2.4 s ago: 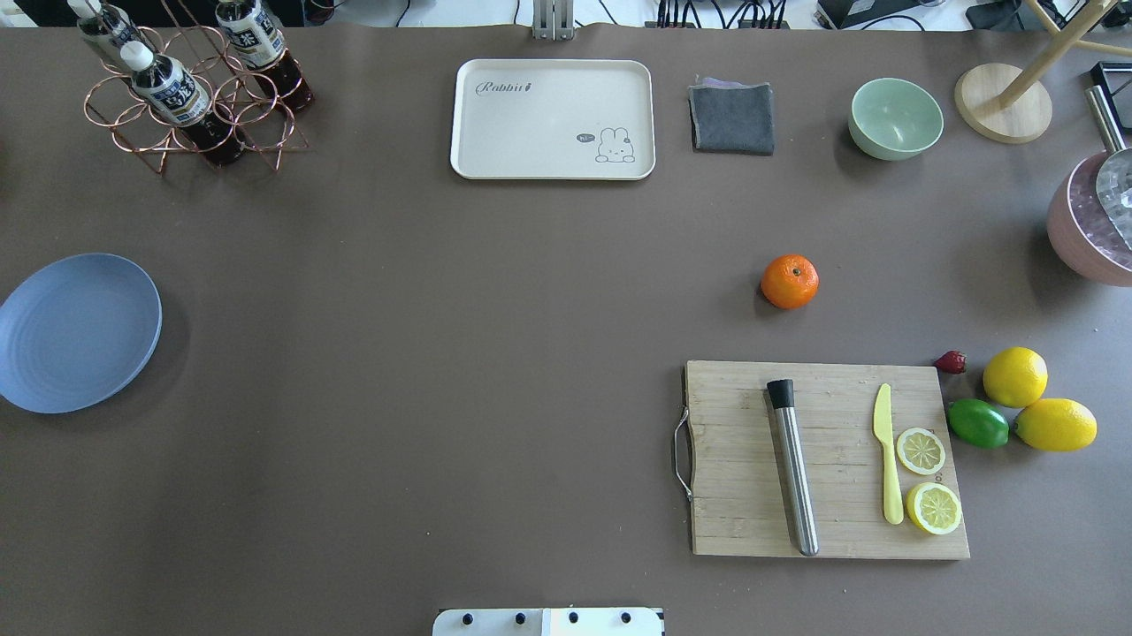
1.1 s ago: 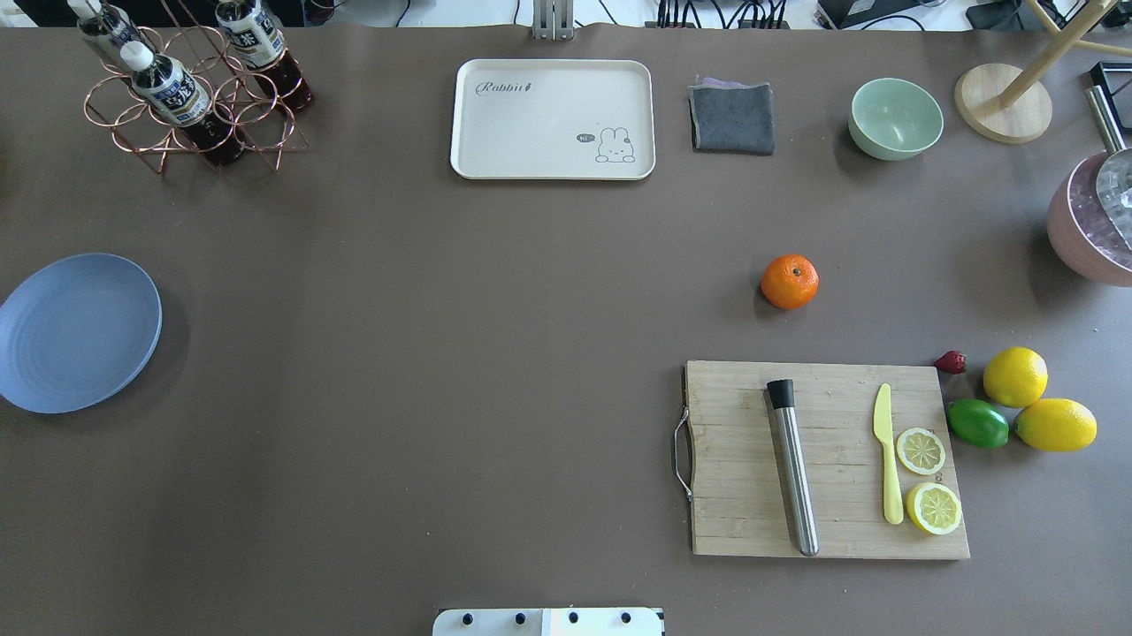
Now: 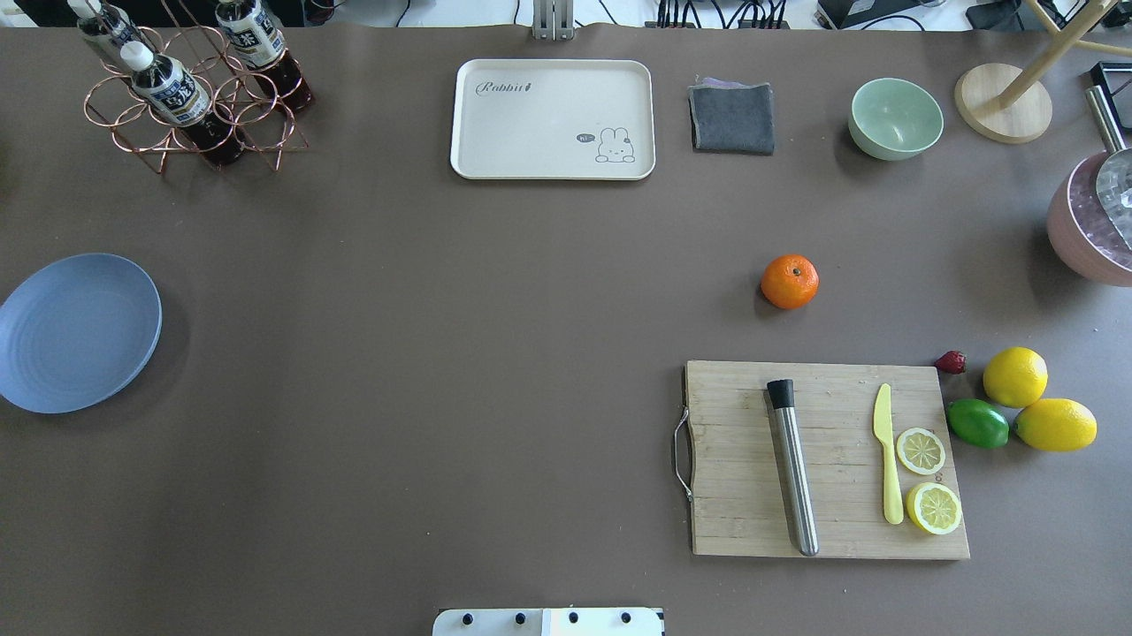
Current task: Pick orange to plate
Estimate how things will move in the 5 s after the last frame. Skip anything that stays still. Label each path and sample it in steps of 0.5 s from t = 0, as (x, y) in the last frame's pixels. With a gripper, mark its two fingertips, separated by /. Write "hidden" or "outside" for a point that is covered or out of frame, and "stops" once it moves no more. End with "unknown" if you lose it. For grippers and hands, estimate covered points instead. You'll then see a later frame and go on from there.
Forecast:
robot's left gripper: outside outside outside outside outside outside outside outside/(0, 293) outside/(35, 325) outside/(41, 335) (17, 332)/(54, 347)
robot's right gripper: outside outside outside outside outside outside outside outside (1130, 193)/outside (1104, 180)/outside (1099, 177)/outside

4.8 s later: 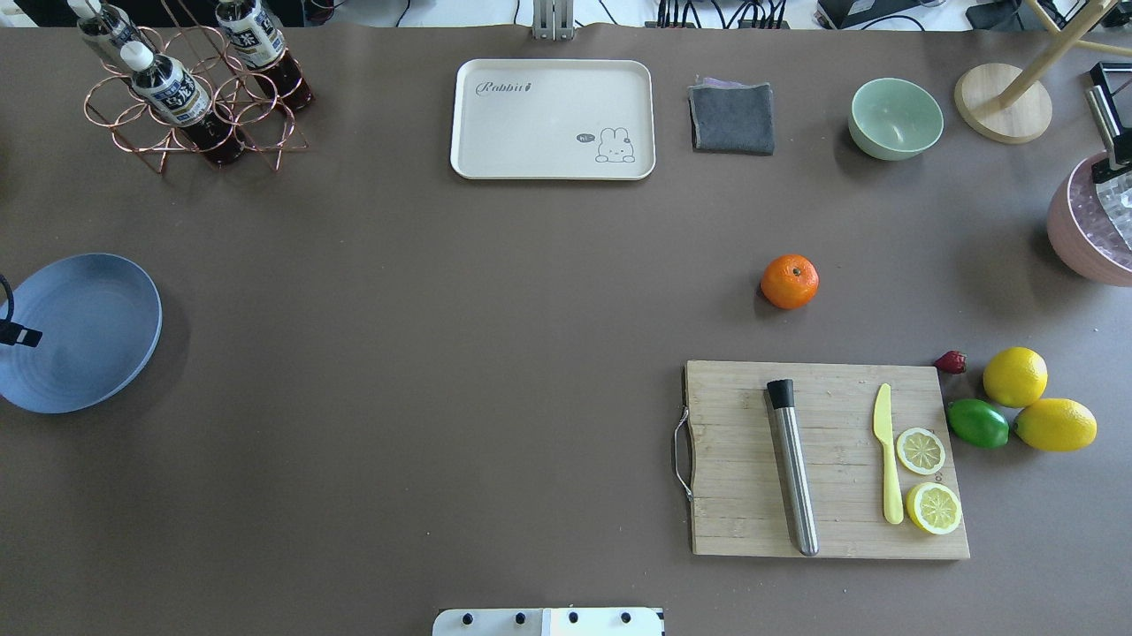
blue plate: (76, 332) (80, 335) (91, 342) (114, 342) (204, 305) (350, 299) (484, 321) (555, 345) (571, 363) stops
robot's left gripper: (9, 327)/(50, 342) (32, 338)/(51, 345) (44, 336)/(48, 337) (59, 325)/(61, 326) (150, 291)/(151, 291) (326, 305)/(328, 304) (456, 334)/(459, 334) (477, 348)/(480, 348) (493, 368)/(498, 367) (449, 333)/(505, 325) (426, 303)/(488, 296)
robot's right gripper: (1099, 178)/outside (1099, 177)/outside (1099, 176)/outside (1098, 173)/outside (1057, 177)/(1128, 186) (986, 174)/(1056, 188) (923, 186)/(993, 201) (880, 201)/(950, 217) (865, 211)/(935, 226) (841, 221)/(911, 235) (795, 253)/(864, 261)

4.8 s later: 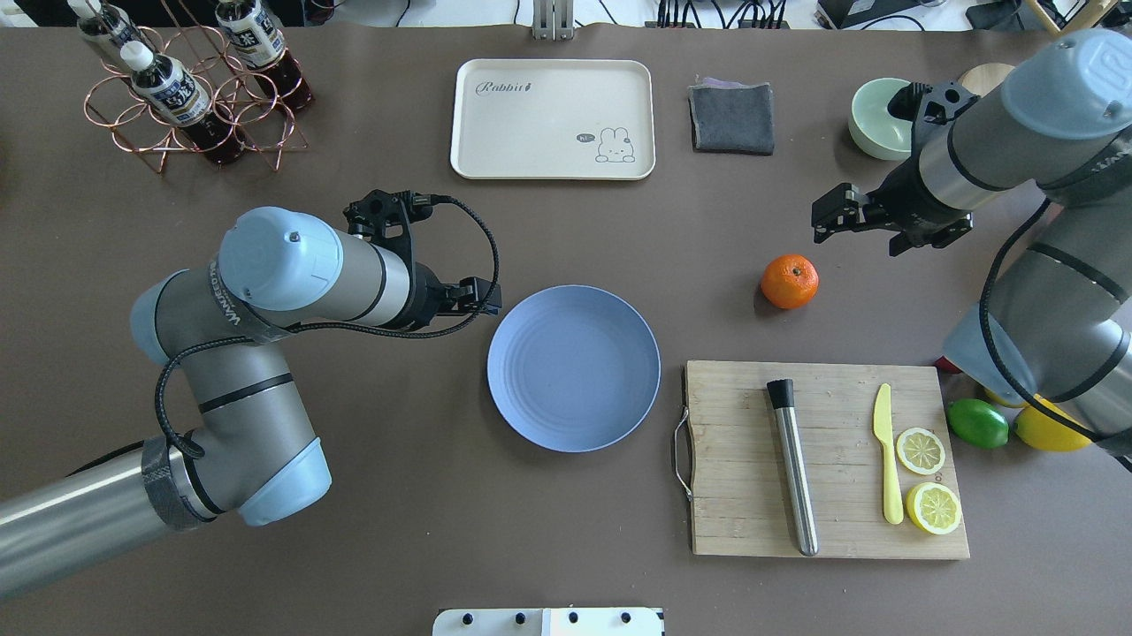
orange: (789, 281) (789, 281) (789, 281) (766, 277) (735, 272) (705, 267) (634, 312) (585, 345) hidden (573, 364) (573, 364)
robot's left gripper: (435, 315)/(497, 306) (419, 295)/(480, 288) (414, 290)/(475, 284) (413, 289)/(474, 283) (414, 288)/(475, 283) (362, 248)/(423, 250) (300, 200)/(361, 207) (262, 185)/(324, 193) (244, 184)/(305, 190) (227, 191)/(287, 196) (105, 190)/(166, 203)
robot's right gripper: (817, 239)/(886, 250) (777, 258)/(844, 264) (762, 270)/(825, 274) (750, 285)/(812, 289) (738, 268)/(788, 272) (678, 267)/(732, 273) (602, 315)/(657, 320) (555, 347)/(609, 351) (546, 365)/(599, 368) (541, 345)/(609, 354) (616, 269)/(689, 282)

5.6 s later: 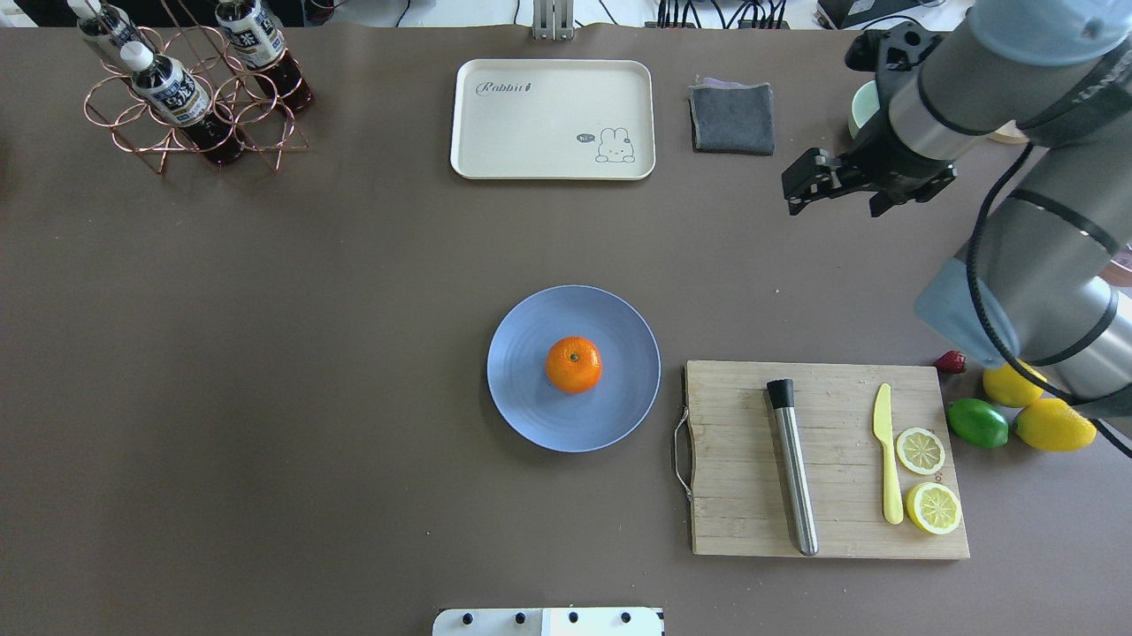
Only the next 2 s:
robot's right gripper: (869, 197)/(944, 195) outside outside outside outside

